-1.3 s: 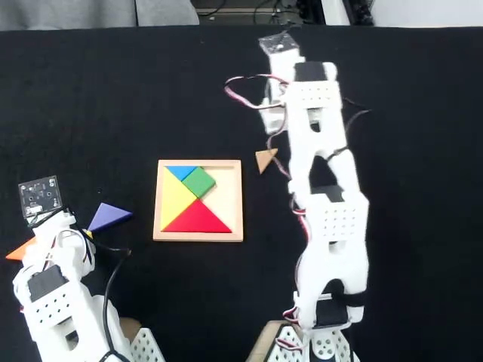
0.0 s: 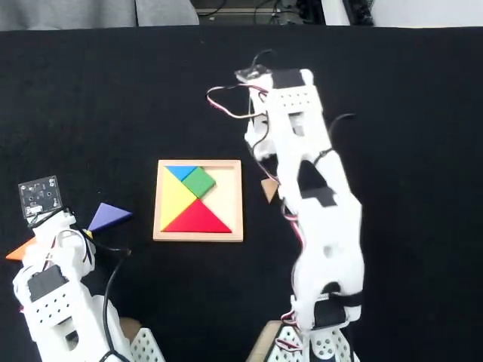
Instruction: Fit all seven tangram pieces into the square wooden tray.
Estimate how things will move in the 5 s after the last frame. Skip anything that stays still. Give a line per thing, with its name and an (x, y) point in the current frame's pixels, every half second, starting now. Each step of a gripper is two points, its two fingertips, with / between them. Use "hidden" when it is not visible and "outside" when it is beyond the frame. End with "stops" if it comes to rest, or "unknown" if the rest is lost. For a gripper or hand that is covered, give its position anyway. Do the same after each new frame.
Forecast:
right gripper: (272, 177)/(281, 175) (268, 180)/(281, 180) (263, 182)/(281, 186) (261, 184)/(283, 191) (261, 184)/(282, 190) (265, 181)/(285, 187) (263, 182)/(282, 187) (261, 182)/(278, 188) (262, 182)/(277, 187) (248, 187)/(263, 190) (225, 196)/(239, 194)

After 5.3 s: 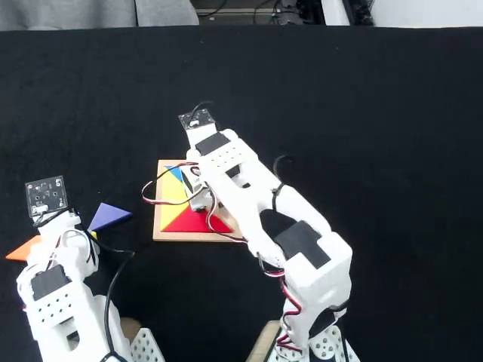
left gripper: (92, 235)/(83, 239) (92, 235)/(83, 239) (92, 235)/(83, 239) (92, 235)/(83, 239) (92, 235)/(83, 239) (92, 235)/(83, 239) (92, 235)/(83, 239) (44, 256)/(33, 255) (61, 263)/(47, 254) (58, 266)/(38, 249) (53, 263)/(32, 244)
right gripper: (211, 201)/(225, 197) (214, 198)/(229, 192) (218, 194)/(232, 188) (219, 197)/(233, 192) (223, 199)/(236, 193) (242, 184)/(255, 180) (261, 170)/(275, 167) (269, 183)/(282, 181) stops

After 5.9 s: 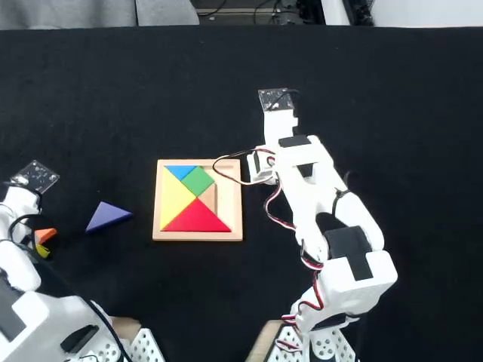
orange parallelogram: (32, 241) (29, 237) (26, 233) (26, 233) (26, 233) (26, 232) (26, 232) (26, 230) (22, 225) (19, 225) (16, 225)
left gripper: (46, 254)/(26, 235) (37, 246)/(18, 230) (27, 238)/(11, 225) (37, 246)/(15, 226) (36, 244)/(16, 226) (34, 241)/(15, 225) (42, 249)/(18, 226) (42, 244)/(20, 224) (40, 242)/(17, 223) (34, 240)/(11, 222) (28, 239)/(5, 220)

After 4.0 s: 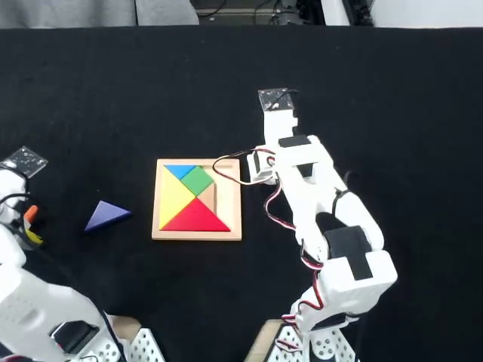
left gripper: (40, 242)/(17, 223) (34, 240)/(11, 222) (28, 239)/(5, 220) (37, 238)/(13, 219) (33, 234)/(12, 218) (30, 235)/(9, 219) (27, 242)/(3, 224) (15, 228)/(0, 218) (11, 223)/(0, 215) (12, 222)/(0, 215) outside

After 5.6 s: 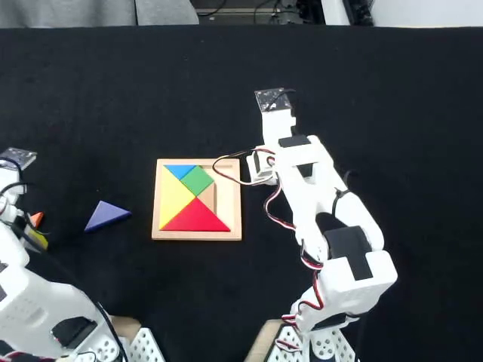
orange parallelogram: (26, 232) (22, 229) (20, 228) (19, 227) (13, 225) (13, 228) (16, 232) (19, 237) (41, 226) (89, 204) (177, 190)
left gripper: (45, 245)/(19, 224) (37, 235)/(15, 222) (31, 229)/(12, 221) (29, 228)/(11, 220) (24, 230)/(6, 222) (23, 233)/(5, 225) (24, 238)/(7, 229) (25, 244)/(9, 234) (49, 228)/(32, 220) (100, 196)/(81, 194) (188, 181)/(168, 182)
right gripper: (269, 184)/(282, 183) (269, 184)/(282, 183) (269, 184)/(282, 183) (269, 184)/(282, 183) (269, 184)/(282, 183) (269, 184)/(282, 183) (269, 184)/(282, 183) (269, 184)/(282, 183) (270, 184)/(283, 183) (278, 184)/(291, 182) (296, 181)/(309, 181)

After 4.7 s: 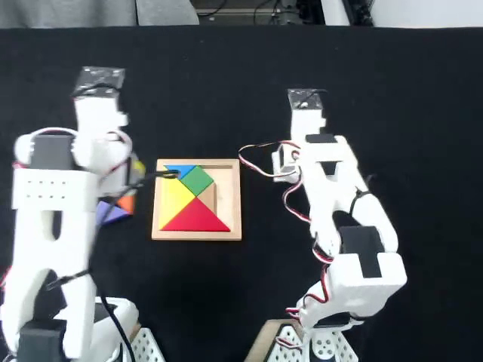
orange parallelogram: (127, 192) (210, 188) (217, 192) (224, 196) (228, 201) (224, 206) stops
left gripper: (138, 179)/(118, 181) (221, 182)/(202, 183) (228, 186)/(208, 187) (234, 189)/(215, 191) (239, 192)/(219, 195) (218, 193)/(194, 194) (121, 195)/(98, 186) (105, 203)/(84, 190) (110, 212)/(90, 197) (112, 220)/(96, 203) (108, 229)/(98, 205)

